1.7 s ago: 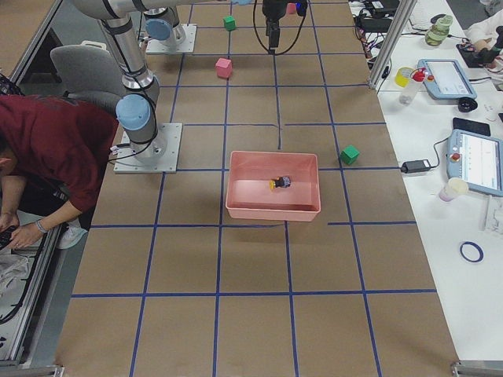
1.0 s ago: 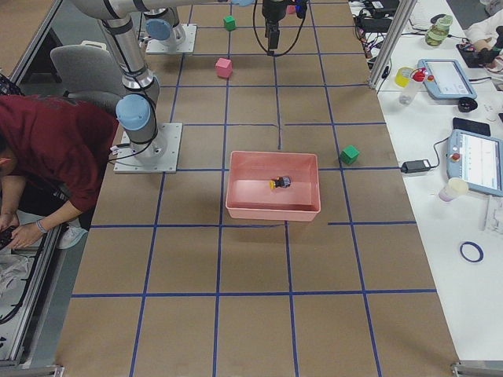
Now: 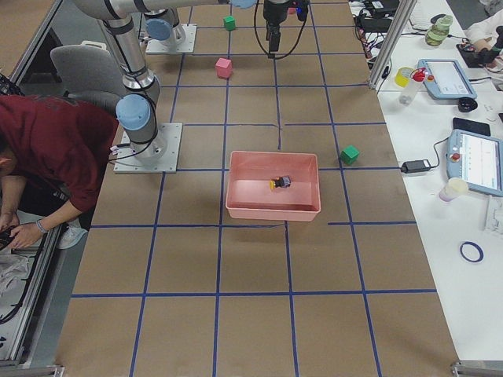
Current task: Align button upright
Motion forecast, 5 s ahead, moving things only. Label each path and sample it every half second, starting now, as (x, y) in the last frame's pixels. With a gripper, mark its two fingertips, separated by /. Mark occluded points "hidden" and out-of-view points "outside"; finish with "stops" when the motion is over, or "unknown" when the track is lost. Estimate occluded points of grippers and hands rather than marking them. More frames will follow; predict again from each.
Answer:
yellow-capped push button: (280, 183) (280, 183) (280, 183) (280, 183) (280, 183) (280, 183) (280, 183) (280, 183) (281, 184) (289, 170) (299, 151)
robot's right gripper: (269, 41)/(271, 58) (274, 62)/(274, 77) (286, 102)/(284, 119) (293, 137)/(291, 156) (290, 159)/(288, 177) (283, 169)/(280, 186) (279, 178)/(276, 195) (277, 179)/(273, 196) (273, 185)/(271, 194) (276, 182)/(274, 190) (288, 159)/(286, 167)

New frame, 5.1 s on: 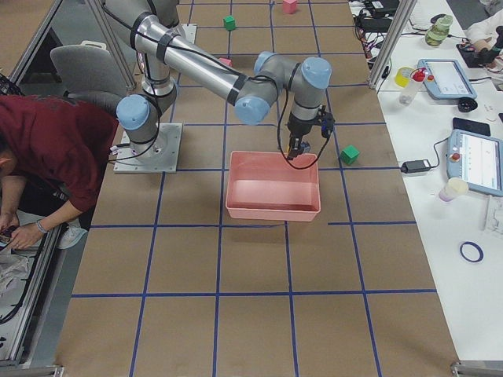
yellow-capped push button: (301, 148) (310, 109) (306, 93) (301, 80) hidden hidden hidden hidden hidden hidden hidden
robot's right gripper: (290, 151)/(289, 159) (302, 112)/(301, 119) (302, 90)/(300, 96) (298, 78)/(295, 85) (291, 70)/(288, 76) (286, 71)/(283, 78) (284, 72)/(280, 79) (284, 74)/(281, 80) (287, 71)/(280, 83) (290, 68)/(282, 82) (291, 72)/(284, 86)

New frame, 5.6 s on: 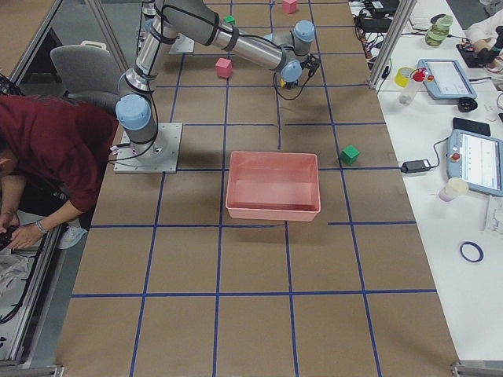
robot's left gripper: outside outside outside outside outside outside (282, 10)/(283, 20) (288, 30)/(289, 40) (286, 49)/(289, 59) (284, 67)/(287, 77) (283, 77)/(285, 87)
robot's right gripper: (296, 74)/(289, 88) (296, 68)/(293, 82) (289, 63)/(289, 77) (282, 54)/(282, 68) (280, 54)/(280, 68) (279, 54)/(280, 69) (278, 51)/(281, 65) stops

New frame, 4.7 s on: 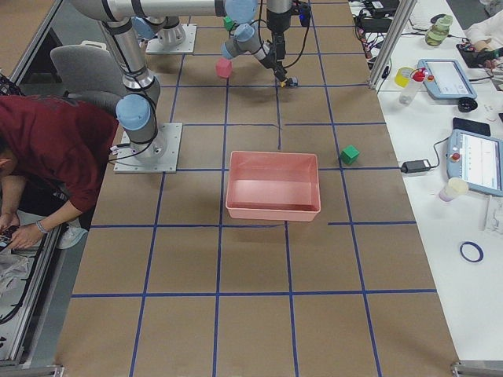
yellow-capped push button: (288, 82) (288, 82) (288, 80) (288, 76) (285, 75) (278, 77) stops
robot's left gripper: (284, 72)/(287, 81) (283, 78)/(284, 88) (282, 79)/(283, 85) (285, 74)/(286, 79) (277, 73)/(279, 78) (272, 71)/(277, 74) (274, 74)/(279, 77) (273, 72)/(279, 75) (273, 74)/(279, 77) (272, 71)/(283, 76) (274, 53)/(285, 59)

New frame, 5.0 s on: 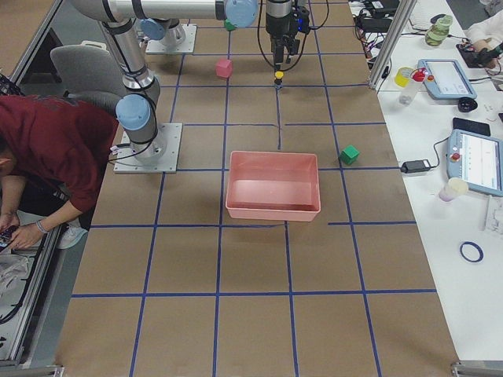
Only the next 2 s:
robot's left gripper: (274, 55)/(286, 62) (266, 16)/(270, 26) outside outside outside

